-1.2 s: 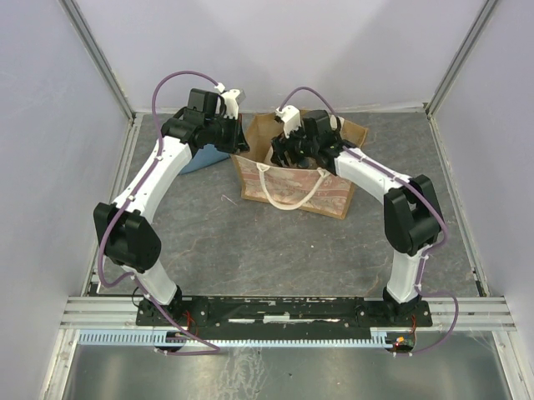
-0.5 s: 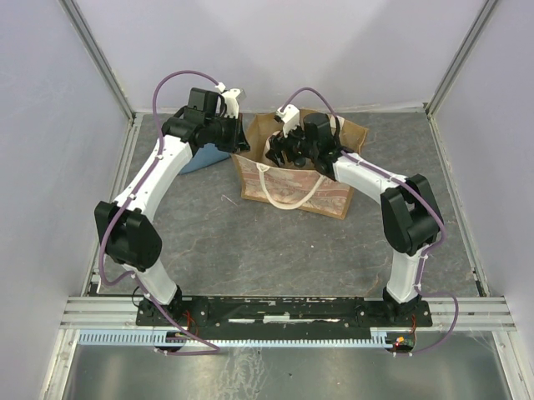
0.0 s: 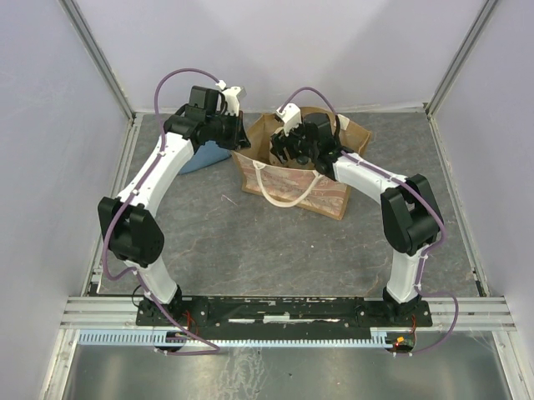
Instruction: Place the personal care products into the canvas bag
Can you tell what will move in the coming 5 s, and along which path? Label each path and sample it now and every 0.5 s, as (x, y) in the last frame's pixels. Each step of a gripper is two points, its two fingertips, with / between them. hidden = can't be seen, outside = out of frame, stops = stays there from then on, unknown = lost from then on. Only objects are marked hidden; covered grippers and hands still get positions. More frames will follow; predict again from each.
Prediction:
beige bottle: (279, 152) hidden hidden (295, 167) stops
robot's left gripper: (251, 146)/(251, 146) (252, 145)/(252, 145) (254, 147)/(254, 147) (254, 147)/(254, 147) (249, 142)/(258, 144) (238, 124)/(260, 127) (185, 127)/(208, 117) (180, 140)/(204, 130) (181, 143)/(205, 133) (186, 147)/(210, 138) (187, 144)/(211, 135)
robot's right gripper: (274, 149)/(288, 135) (284, 157)/(299, 143) (288, 166)/(303, 153) (292, 163)/(312, 148) (310, 123)/(338, 111) (364, 122)/(396, 122) (404, 141)/(437, 149) (406, 151)/(439, 158) (407, 152)/(440, 160) (408, 155)/(441, 162) (407, 157)/(440, 164)

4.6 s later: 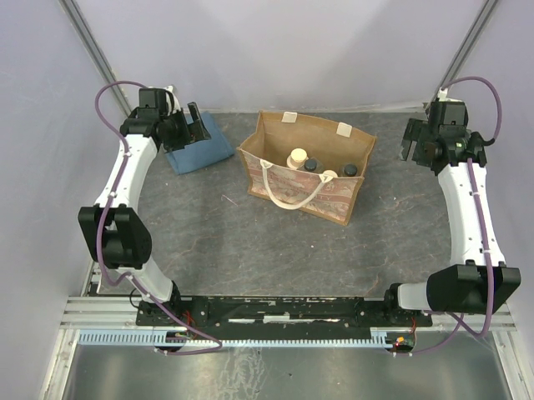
robot's right gripper: (408, 156)/(441, 163) (407, 157)/(441, 164) (407, 159)/(440, 165) (406, 161)/(439, 167) (406, 162)/(439, 169) (405, 163)/(438, 169) stops

